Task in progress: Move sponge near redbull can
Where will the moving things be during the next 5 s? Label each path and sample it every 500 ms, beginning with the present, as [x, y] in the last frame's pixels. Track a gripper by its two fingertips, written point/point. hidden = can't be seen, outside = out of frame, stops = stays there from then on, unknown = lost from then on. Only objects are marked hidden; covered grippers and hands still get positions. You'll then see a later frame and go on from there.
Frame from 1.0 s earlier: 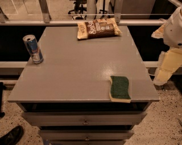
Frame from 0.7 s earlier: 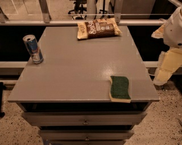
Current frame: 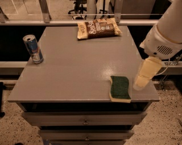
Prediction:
green and yellow sponge: [120, 89] [120, 89] [120, 89] [120, 89] [120, 89] [119, 88] [117, 84] [111, 75] [104, 65] [88, 56] [72, 54]
robot gripper with yellow fingers: [137, 88]/[141, 46] [117, 91]/[132, 59] [104, 94]/[126, 68] [104, 96]/[127, 75] [105, 99]/[129, 82] [108, 94]/[125, 84] [107, 89]/[123, 80] [101, 80]/[116, 71] [95, 70]/[110, 62] [78, 61]/[93, 54] [63, 58]/[78, 52]

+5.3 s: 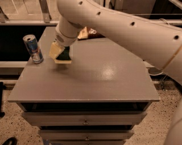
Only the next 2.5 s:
green and yellow sponge: [62, 52] [60, 53] [58, 55] [56, 56] [56, 57] [55, 59]
robot gripper with yellow fingers: [53, 56]/[68, 50] [50, 57]/[65, 51] [48, 58]/[63, 52] [47, 58]/[63, 51] [49, 59]/[67, 47] [50, 59]/[70, 42]

